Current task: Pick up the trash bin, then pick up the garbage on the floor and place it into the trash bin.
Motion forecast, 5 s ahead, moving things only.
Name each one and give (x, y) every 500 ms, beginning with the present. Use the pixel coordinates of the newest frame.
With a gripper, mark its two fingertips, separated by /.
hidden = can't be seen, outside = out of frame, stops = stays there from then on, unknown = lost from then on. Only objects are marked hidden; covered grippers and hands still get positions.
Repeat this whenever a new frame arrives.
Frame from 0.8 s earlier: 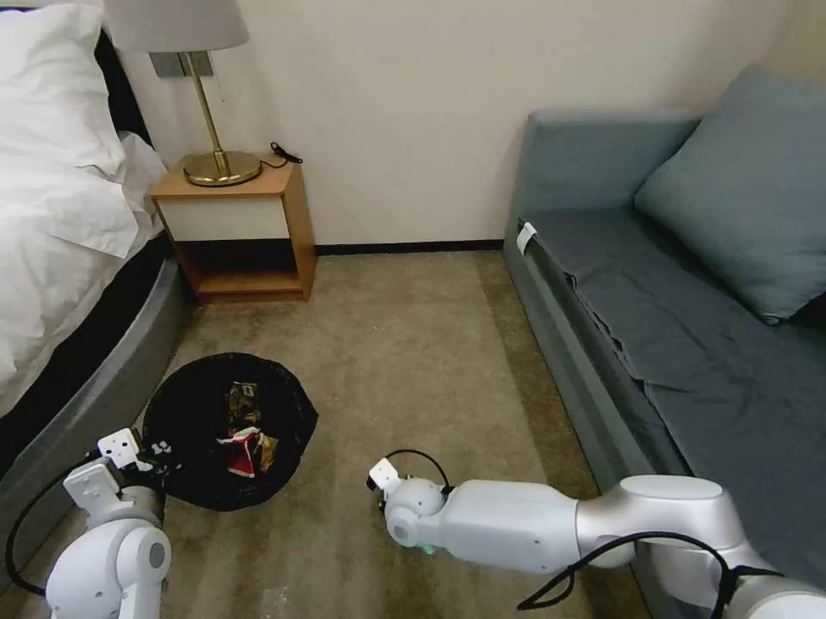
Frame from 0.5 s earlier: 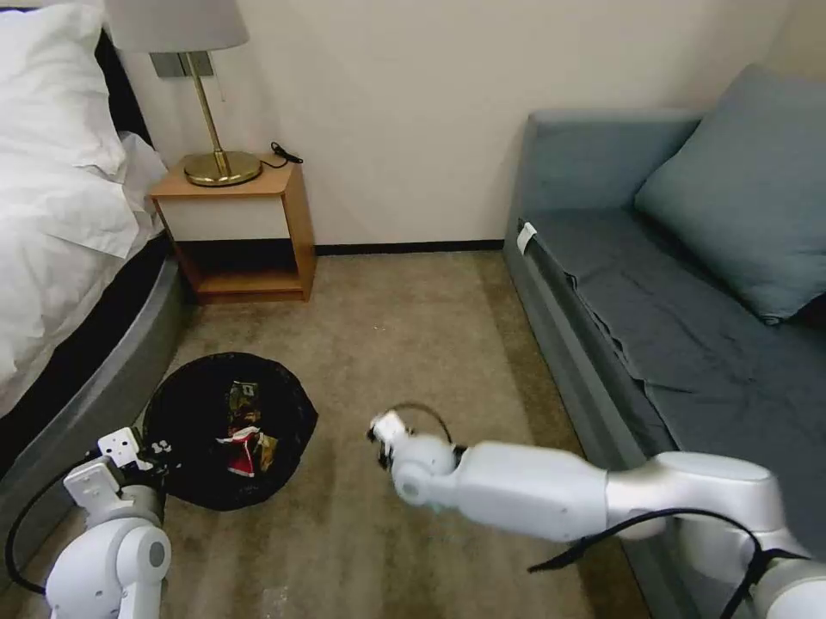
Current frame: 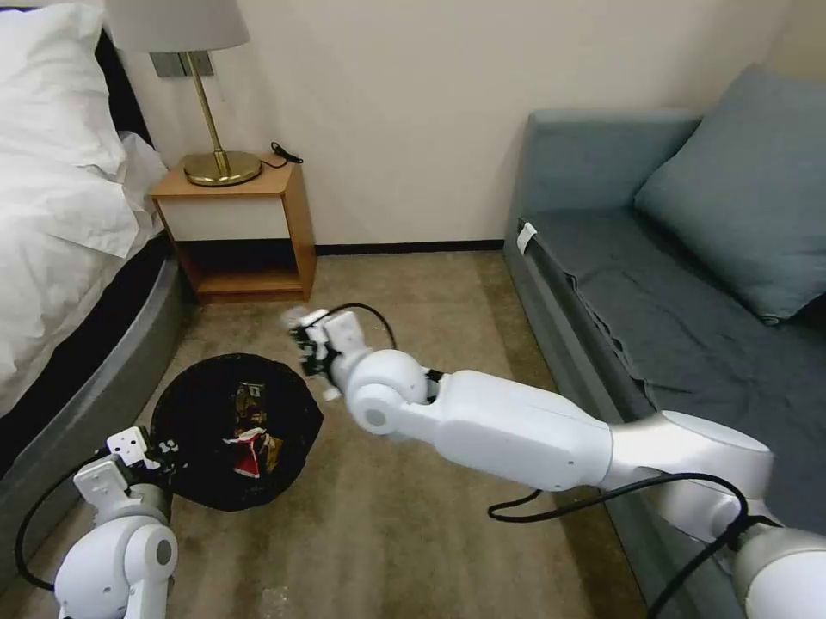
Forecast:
trash bin with black liner: (236, 432) (243, 431) (245, 431) (248, 435) (259, 453) (262, 463) stops
clear plastic bottle: (312, 352) (241, 400) (243, 423) (240, 449) hidden hidden hidden hidden hidden hidden hidden
robot's left gripper: (164, 438)/(165, 437) (171, 437)/(173, 437) (174, 436)/(175, 436) (178, 443)/(179, 443) (198, 479)/(199, 478) (185, 474)/(199, 464) (154, 402)/(205, 394) (178, 393)/(239, 389) (192, 396)/(254, 394) (214, 399)/(277, 399) (216, 400)/(278, 400)
robot's right gripper: (326, 343)/(319, 347) (247, 380)/(239, 385) (255, 396)/(226, 415) (274, 370)/(219, 403) (294, 327)/(237, 358) (305, 330)/(248, 359) (339, 307)/(282, 329) (639, 251)/(559, 259) (662, 342)/(580, 330) (642, 370)/(563, 357) (641, 370)/(562, 356)

